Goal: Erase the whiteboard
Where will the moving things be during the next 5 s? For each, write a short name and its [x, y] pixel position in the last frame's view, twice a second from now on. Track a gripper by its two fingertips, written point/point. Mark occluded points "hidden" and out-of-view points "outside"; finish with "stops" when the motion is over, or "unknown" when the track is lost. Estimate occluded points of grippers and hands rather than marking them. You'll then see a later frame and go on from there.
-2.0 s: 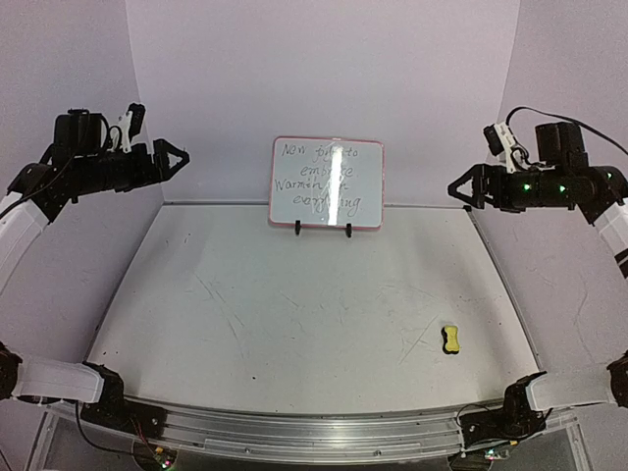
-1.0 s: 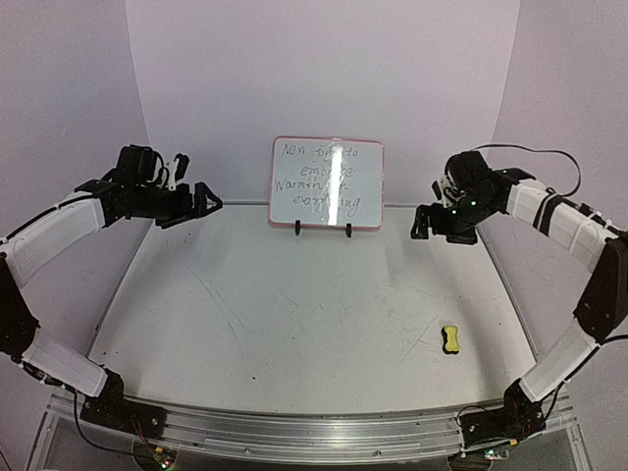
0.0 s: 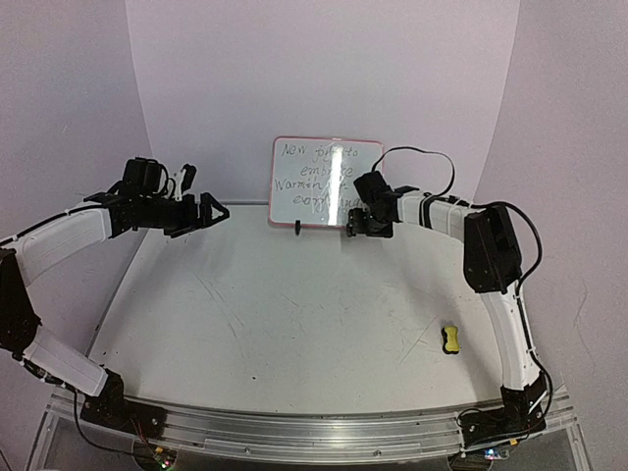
pink-framed whiteboard: [327, 184] [327, 184] [326, 184] [325, 184] [317, 201] [288, 239] [280, 258] stops
left gripper: [229, 212]/[229, 216] [230, 214]/[230, 218] [230, 214]/[230, 218] [230, 214]/[230, 218] [227, 211]/[227, 215] [208, 197]/[208, 202] [197, 213]/[197, 217] stops
right gripper: [347, 231]/[353, 235] [341, 229]/[347, 232] [340, 230]/[346, 232] [340, 231]/[346, 232] [337, 247]/[344, 248] [324, 288]/[331, 288] [325, 303]/[333, 304] [343, 295]/[350, 298] [389, 313]/[401, 316] [436, 338]/[466, 341] [439, 342]/[462, 345]

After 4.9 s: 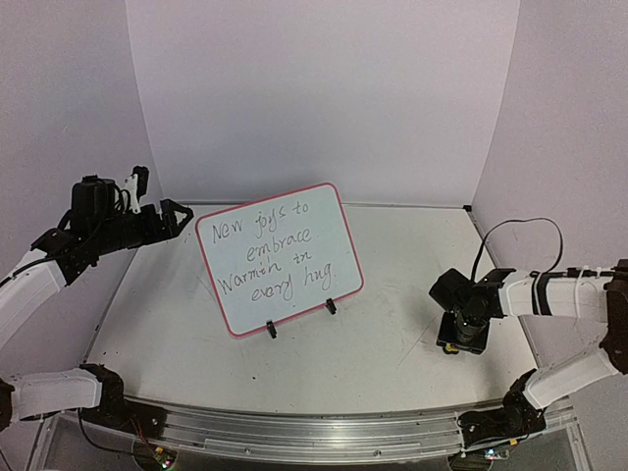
yellow and black eraser: [450, 339] [450, 337] [449, 333] [444, 326] [369, 267] [304, 220] [256, 223] [235, 222] [230, 230] [220, 239] [217, 256]
left gripper: [192, 211]/[192, 216] [194, 214]/[194, 218] [195, 216]/[195, 221] [196, 219]/[196, 223] [197, 224]/[198, 229] [202, 230]/[203, 235] [206, 228]/[207, 232] [205, 228]/[206, 232] [203, 228]/[204, 233] [202, 236]/[203, 240] [202, 239]/[203, 243]
right gripper: [439, 342]/[463, 345] [440, 338]/[459, 340] [440, 334]/[458, 336] [435, 326]/[452, 328] [363, 268]/[377, 267] [299, 222]/[311, 219] [251, 226]/[263, 222] [229, 225]/[241, 220] [224, 233]/[237, 228] [214, 243]/[227, 238] [211, 260]/[224, 255]

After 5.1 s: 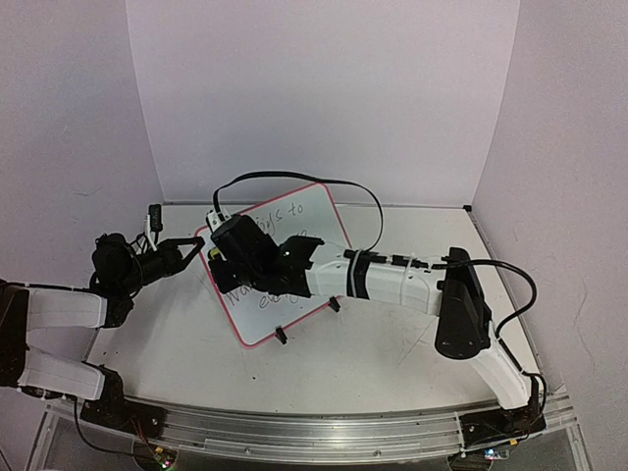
yellow and black eraser: [217, 261] [216, 255] [219, 254] hidden [272, 215] [238, 238] [225, 253] [237, 242] [254, 235] [295, 214] [283, 217]
right gripper: [211, 265]/[224, 260] [209, 258]/[223, 253] [212, 257]/[226, 252] [229, 243]/[243, 238] [265, 218]/[279, 213] [232, 242]/[245, 238] [220, 256]/[232, 251] [230, 246]/[244, 241] [247, 238]/[261, 234] [288, 217]/[302, 213] [276, 221]/[289, 216]

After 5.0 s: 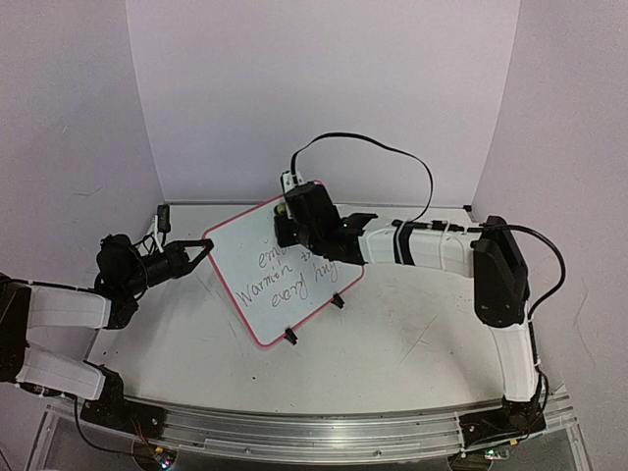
yellow and black eraser: [283, 217] [290, 210] [306, 200] [301, 202] [305, 201] [299, 206] [265, 236] [273, 255] [264, 257] [265, 256] [300, 232]
right gripper: [276, 221]/[289, 216] [282, 214]/[296, 210] [299, 203]/[313, 199] [294, 205]/[308, 201] [297, 204]/[312, 199] [292, 210]/[306, 205] [260, 241]/[273, 236] [267, 259]/[280, 255] [258, 262]/[271, 257] [259, 261]/[272, 256] [293, 236]/[308, 232]

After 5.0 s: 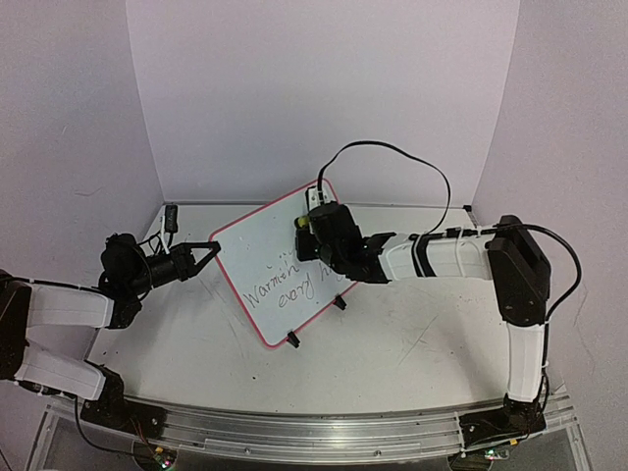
yellow and black eraser: [303, 230] [260, 260] [281, 250] [321, 230] [301, 231] [311, 222] [310, 223] [273, 251] [267, 262] [262, 283] [255, 305]
right gripper: [296, 234]/[311, 230] [254, 266]/[268, 261] [275, 256]/[289, 251] [314, 234]/[328, 230] [295, 235]/[309, 231] [306, 225]/[319, 221] [304, 227]/[317, 223] [267, 256]/[281, 251] [261, 267]/[274, 262] [257, 289]/[270, 283] [249, 311]/[262, 305]

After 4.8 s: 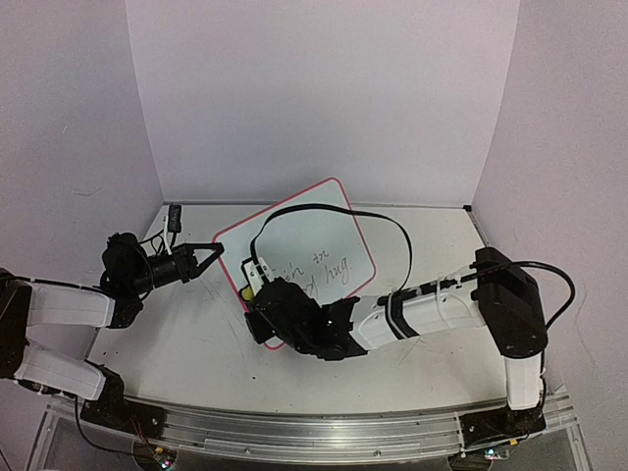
yellow and black eraser: [250, 299] [262, 314] [268, 323] hidden hidden hidden hidden hidden [300, 256] [294, 263] [288, 272]
right gripper: [245, 305]/[258, 299] [255, 320]/[269, 313] [260, 329]/[274, 322] [250, 326]/[263, 319] [236, 310]/[249, 303] [256, 306]/[268, 299] [276, 303]/[289, 296] [272, 283]/[285, 277] [294, 261]/[308, 256] [288, 268]/[302, 263] [283, 278]/[296, 272]

